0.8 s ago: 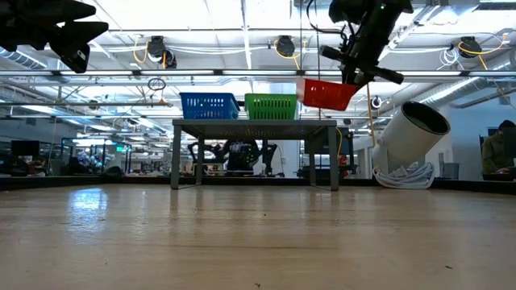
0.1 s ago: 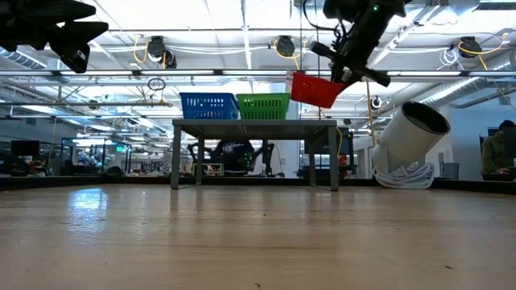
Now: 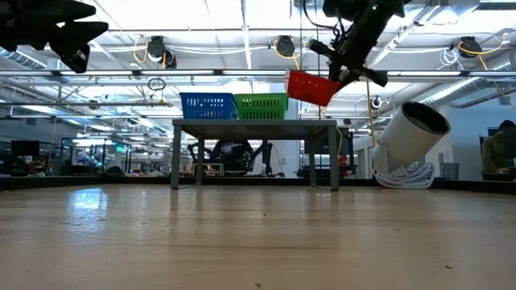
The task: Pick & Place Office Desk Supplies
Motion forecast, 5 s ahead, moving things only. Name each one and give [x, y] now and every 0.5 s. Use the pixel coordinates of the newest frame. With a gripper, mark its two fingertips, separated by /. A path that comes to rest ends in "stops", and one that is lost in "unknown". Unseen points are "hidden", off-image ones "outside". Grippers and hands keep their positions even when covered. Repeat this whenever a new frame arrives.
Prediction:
red plastic basket: [312, 88] [327, 90] [321, 95] [313, 101] [315, 100] [319, 99] [316, 101] [314, 104] [313, 105] stops
robot's right gripper: [325, 97]/[325, 97] [337, 95]/[338, 95] [334, 104]/[334, 104] [329, 108]/[329, 108] [322, 105]/[322, 105] [333, 104]/[333, 104] [332, 109]/[332, 109] [327, 111]/[327, 111] [325, 111]/[327, 112] [324, 110]/[329, 112] [321, 109]/[327, 112]

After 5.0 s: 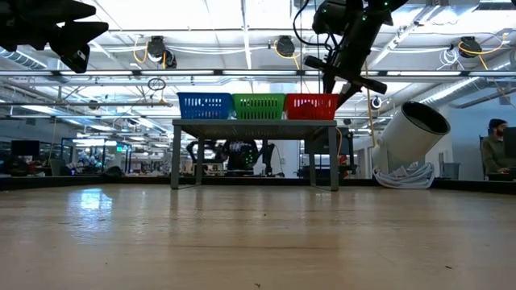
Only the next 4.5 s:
robot's right gripper: [321, 109]/[327, 112] [320, 107]/[332, 111] [324, 99]/[337, 104] [317, 68]/[328, 76] outside/[335, 10] [420, 1]/[403, 12] [441, 30]/[421, 40] [431, 54]/[412, 61] [431, 57]/[412, 65] [431, 56]/[412, 66]

